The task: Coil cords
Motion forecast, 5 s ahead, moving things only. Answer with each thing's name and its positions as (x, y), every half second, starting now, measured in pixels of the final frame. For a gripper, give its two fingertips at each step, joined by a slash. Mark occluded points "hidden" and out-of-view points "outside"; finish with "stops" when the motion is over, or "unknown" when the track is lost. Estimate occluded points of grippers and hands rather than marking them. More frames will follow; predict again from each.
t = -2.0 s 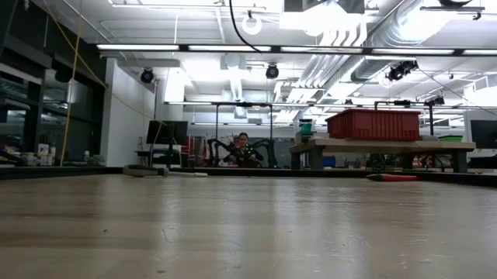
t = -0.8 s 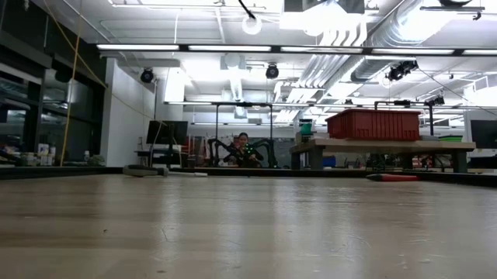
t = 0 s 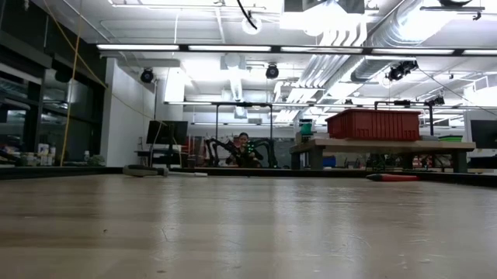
black cord: (246, 15) (247, 12) (248, 11) (242, 12) (255, 7) (274, 6) hidden hidden hidden hidden hidden

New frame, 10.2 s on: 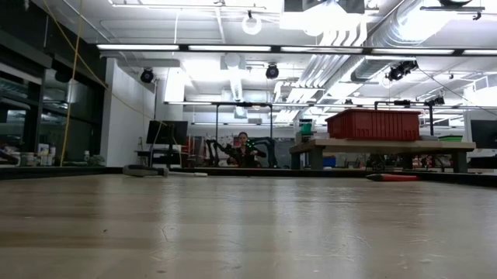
black cord: hidden hidden hidden (233, 37) (229, 106) (226, 152) (222, 165) (212, 168) (192, 172) (171, 178) (170, 180)
black spool: hidden hidden hidden (232, 34) (229, 100) (225, 149) (221, 165) (212, 169) (191, 174) (175, 176) (173, 177)
robot's left gripper: outside outside outside (219, 19)/(219, 19) (219, 86)/(219, 86) (213, 137)/(213, 137) (206, 155)/(205, 151) (209, 158)/(208, 140) (186, 166)/(184, 149) (181, 162)/(178, 149) (177, 145)/(173, 133)
robot's right gripper: outside outside outside (245, 15)/(245, 15) (230, 74)/(230, 74) (215, 119)/(215, 119) (213, 127)/(213, 127) (216, 128)/(216, 128) (222, 135)/(222, 135) (222, 137)/(222, 137) (227, 140)/(234, 148)

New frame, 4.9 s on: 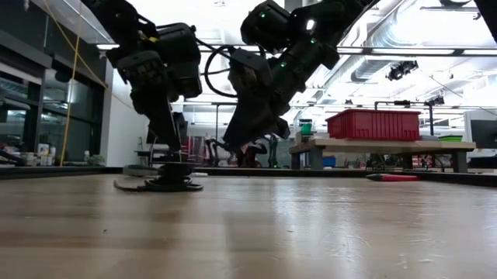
black spool: (175, 177) (166, 176) stops
robot's left gripper: (179, 145)/(174, 133) (169, 123)/(164, 108) (148, 85)/(147, 63) (131, 112)/(124, 93) (124, 136)/(117, 119) stops
robot's right gripper: (228, 141)/(232, 146) (248, 146)/(258, 155) (263, 60)/(274, 76) outside/(310, 15) outside outside outside outside (389, 26)/(372, 50) (388, 111)/(378, 124) (394, 107)/(383, 120)

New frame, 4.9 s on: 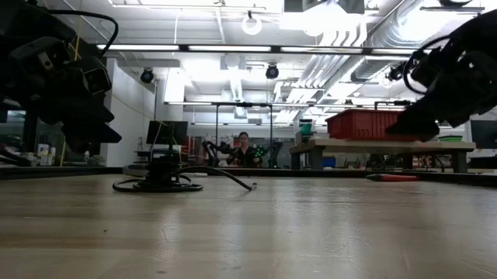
robot's left gripper: (122, 136)/(115, 118) (122, 137)/(115, 118) (120, 136)/(114, 118) (122, 73)/(109, 48) (117, 46)/(102, 19) stops
robot's right gripper: (395, 120)/(385, 131) (394, 87)/(383, 102) (399, 55)/(385, 73) (399, 60)/(385, 78) stops

